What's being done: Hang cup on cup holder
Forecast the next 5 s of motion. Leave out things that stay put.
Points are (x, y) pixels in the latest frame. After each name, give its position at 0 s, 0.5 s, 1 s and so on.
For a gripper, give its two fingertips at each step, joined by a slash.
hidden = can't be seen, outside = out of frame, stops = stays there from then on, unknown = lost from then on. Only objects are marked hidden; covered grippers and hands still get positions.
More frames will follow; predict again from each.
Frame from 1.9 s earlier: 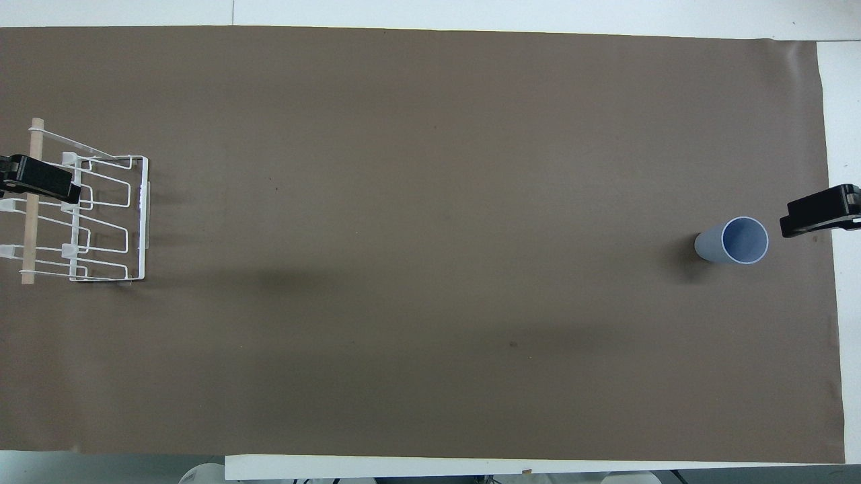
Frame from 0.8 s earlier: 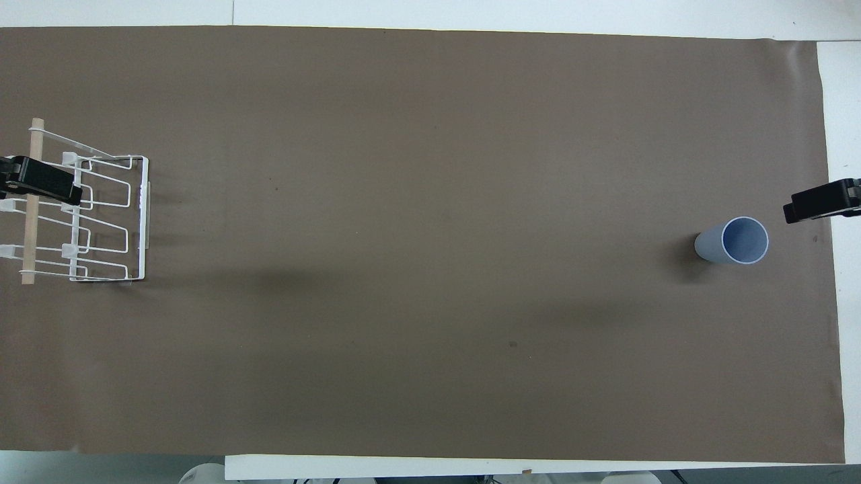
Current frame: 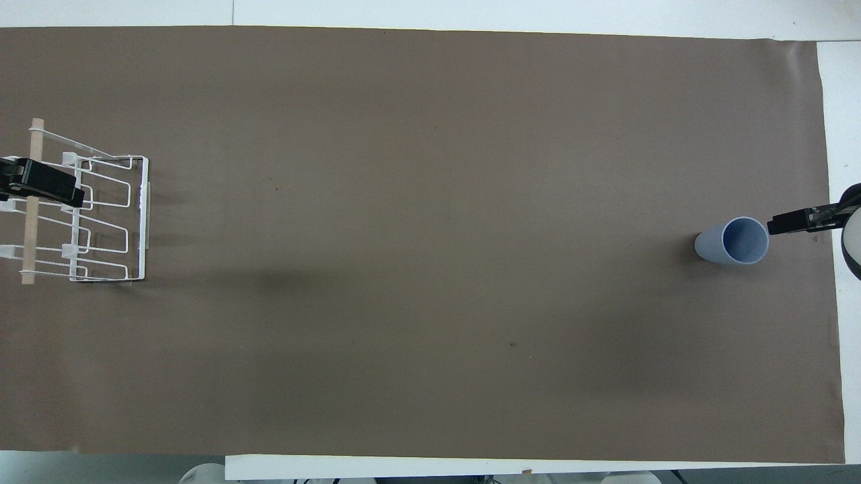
blue cup: (732, 241) (732, 241) (732, 241) (732, 244) (693, 229) (590, 206) (441, 197) (351, 209) (321, 220) (325, 221) (334, 223)
robot's left gripper: (75, 198)/(6, 193) (75, 198)/(6, 194) (76, 198)/(7, 195) (78, 199)/(10, 198) (89, 209)/(21, 211) (138, 182)/(88, 228) (235, 166)/(220, 236) (273, 154)/(267, 230) (321, 177)/(314, 249) (339, 188)/(332, 256) (358, 197)/(351, 261)
robot's right gripper: (825, 221)/(771, 227) (802, 229)/(755, 231) (777, 241)/(743, 242) (756, 243)/(745, 245) (738, 236)/(736, 237) (608, 209)/(606, 209) (437, 198)/(435, 197) (371, 222)/(370, 221) (340, 232)/(338, 231) (343, 231)/(339, 229) (360, 233)/(332, 215)

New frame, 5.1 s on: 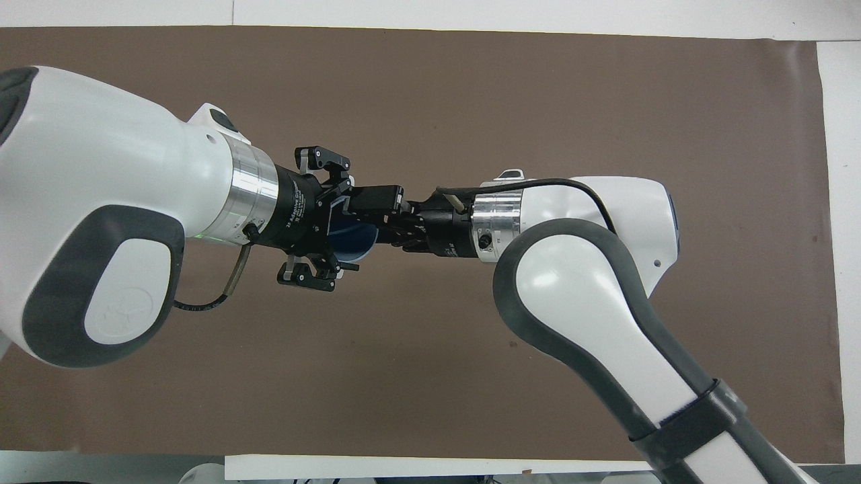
blue cup: (335, 223) (284, 208) (167, 188) (77, 150) (49, 143) (47, 142) (56, 145) (93, 162) stops
robot's left gripper: (358, 196)/(351, 260) (314, 182)/(306, 244) (182, 179)/(163, 234) (112, 151)/(93, 198) (50, 130)/(43, 181) (60, 135)/(55, 185) (66, 137)/(62, 185) (59, 133)/(57, 187) (44, 111)/(42, 171) (2, 148)/outside (45, 178)/outside
robot's right gripper: (364, 234)/(332, 213) (416, 195)/(387, 162) (529, 174)/(494, 151) (697, 180)/(648, 169) (826, 188)/(753, 185) outside/(783, 209) (850, 218)/(770, 217) (856, 220)/(776, 218) outside/(784, 219) stops

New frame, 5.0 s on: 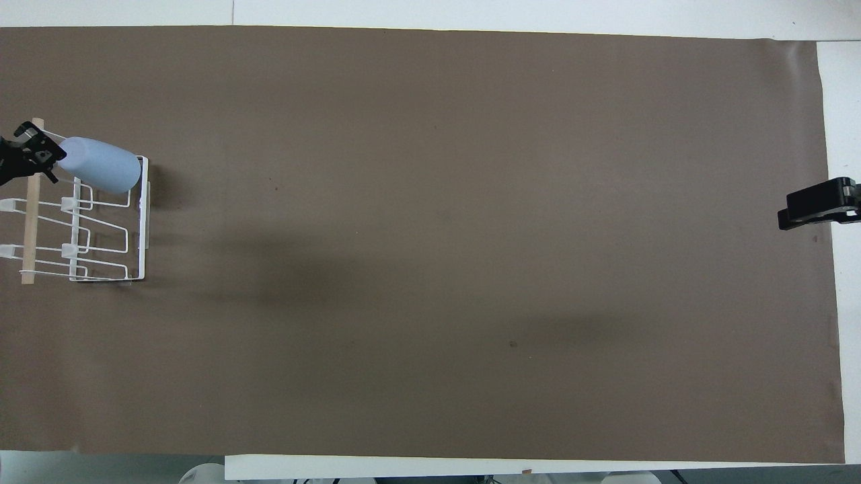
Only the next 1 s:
robot's left gripper: (45, 178)/outside (62, 196)/outside (73, 209)/outside

